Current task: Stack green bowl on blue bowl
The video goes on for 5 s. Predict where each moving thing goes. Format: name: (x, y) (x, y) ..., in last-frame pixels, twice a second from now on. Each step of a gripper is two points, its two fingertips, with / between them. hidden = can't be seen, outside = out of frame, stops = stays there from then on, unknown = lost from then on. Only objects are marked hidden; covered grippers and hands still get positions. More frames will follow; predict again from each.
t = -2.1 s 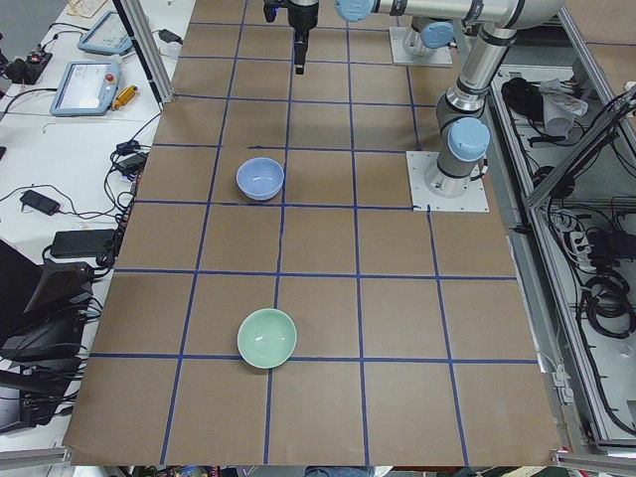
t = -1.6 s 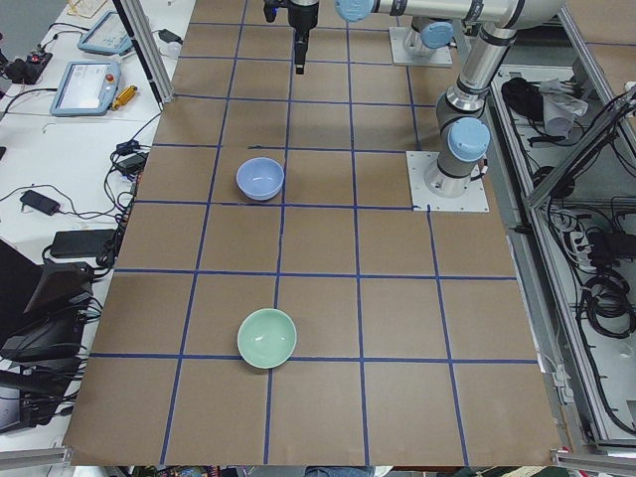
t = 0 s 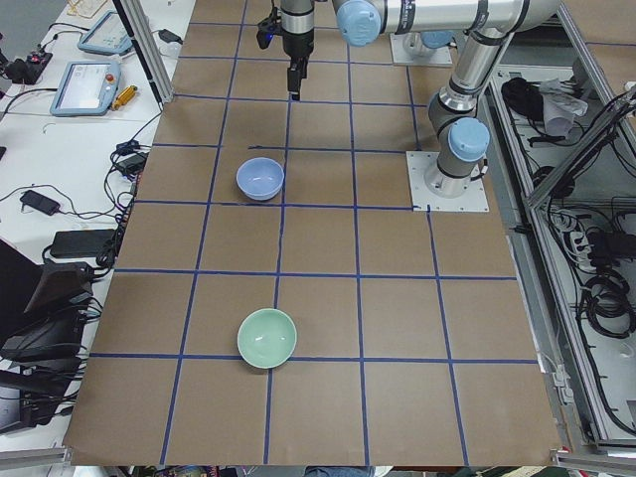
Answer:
robot's left gripper: (296, 100)/(302, 80) (294, 141)/(306, 118) (300, 190)/(318, 166) (300, 254)/(326, 234) (304, 300)/(333, 283) (283, 325)/(315, 313) (279, 329)/(311, 322) (281, 331)/(312, 325) (284, 336)/(315, 328) (281, 336)/(311, 328) (282, 335)/(308, 328)

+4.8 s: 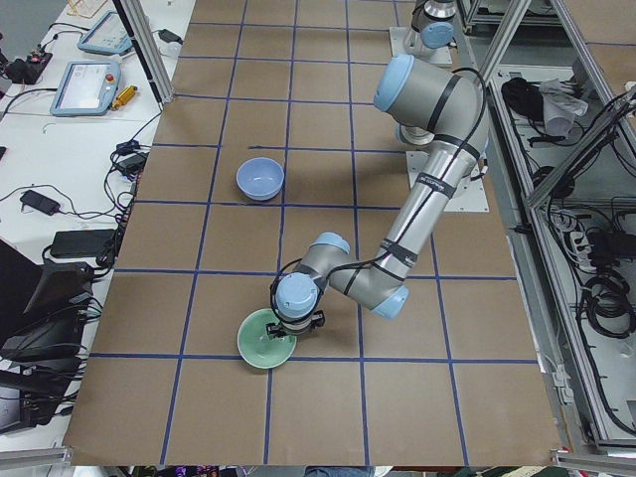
green bowl: (266, 338) (266, 338) (266, 338) (266, 337) (261, 331) (249, 313) (238, 293) (242, 247) (245, 202) (249, 157) (250, 161)
robot's left gripper: (282, 335)/(310, 328) (287, 333)/(301, 330) (292, 332)/(294, 331) (291, 331)/(293, 331) (291, 331)/(293, 331) (289, 330)/(291, 329) (265, 288)/(267, 288) (250, 210)/(252, 211) (263, 157)/(264, 157) (274, 159)/(276, 159) (273, 165)/(275, 165)

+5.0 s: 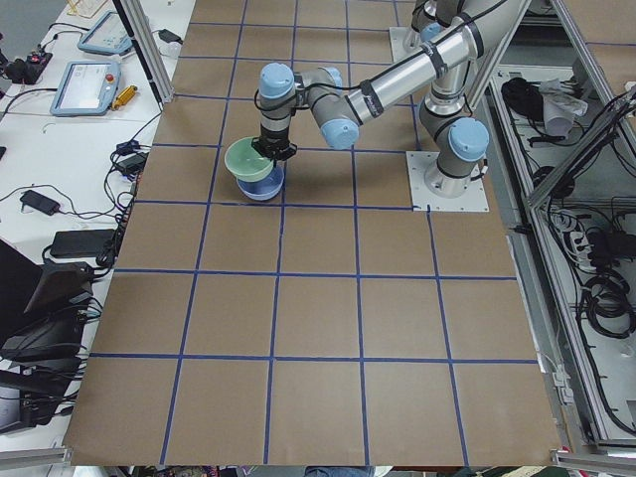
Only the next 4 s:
green bowl: (249, 160) (255, 169) (259, 176) stops
robot's left gripper: (273, 165)/(275, 165) (269, 165)/(286, 168) (262, 154)/(290, 156) (267, 116)/(295, 109) (277, 89)/(300, 75) (287, 79)/(303, 63) (298, 77)/(303, 58) (305, 78)/(306, 58) (305, 76)/(306, 57)

